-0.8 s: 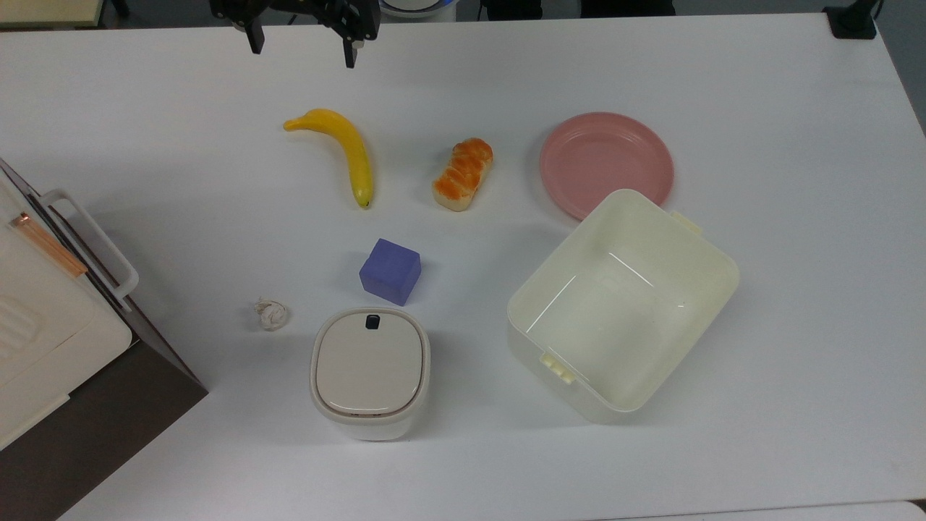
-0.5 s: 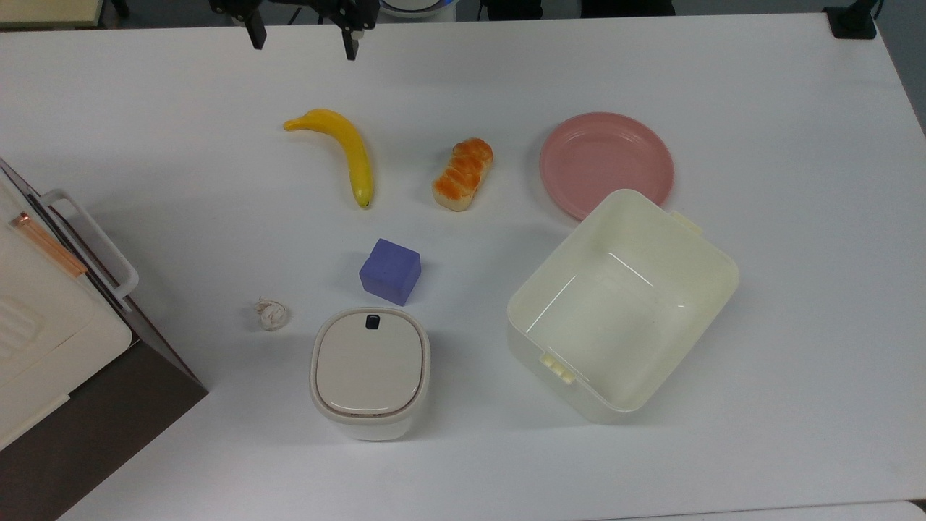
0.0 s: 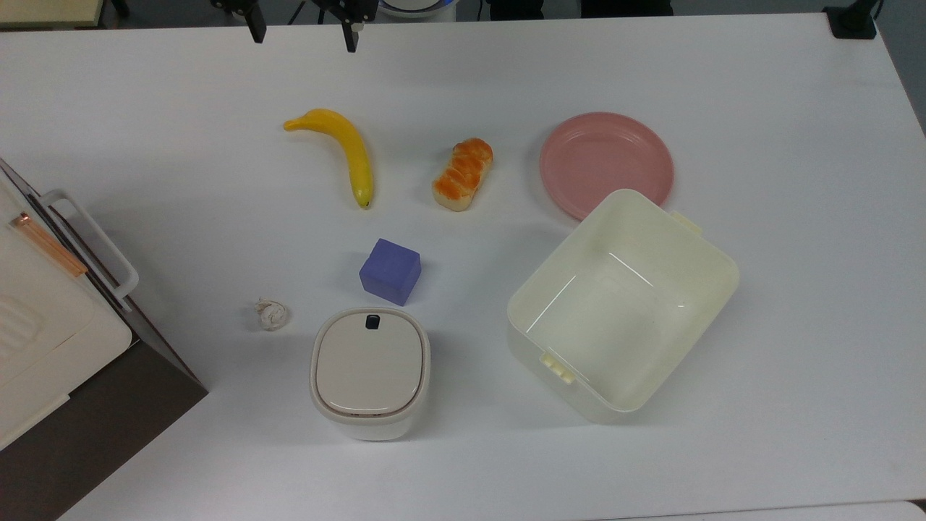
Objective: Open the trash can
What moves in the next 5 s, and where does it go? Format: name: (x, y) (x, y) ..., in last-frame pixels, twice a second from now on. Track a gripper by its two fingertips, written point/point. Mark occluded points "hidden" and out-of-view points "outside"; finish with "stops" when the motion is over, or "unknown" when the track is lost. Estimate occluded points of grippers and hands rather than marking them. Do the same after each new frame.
gripper: (267, 39)/(350, 48) (268, 38)/(352, 46) (269, 38)/(352, 46) (269, 38)/(352, 46) (268, 38)/(352, 45) (272, 39)/(355, 46) (290, 79)/(342, 84) (334, 194)/(335, 194) (337, 273)/(338, 273) (350, 312)/(350, 313) (367, 319)/(368, 319)

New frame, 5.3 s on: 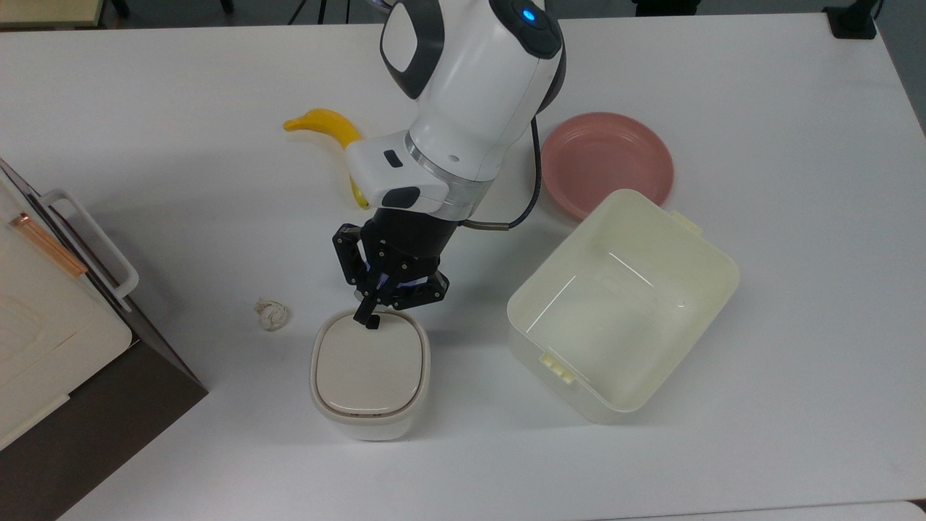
gripper: (361, 319)/(362, 319) (354, 314)/(355, 315) (359, 315)/(359, 315) (356, 316)/(357, 316) (351, 317)/(352, 318) (358, 326)/(359, 326) (351, 327)/(352, 327) (262, 213)/(262, 213) (294, 107)/(299, 108) (264, 70)/(334, 78) (270, 48)/(351, 57)

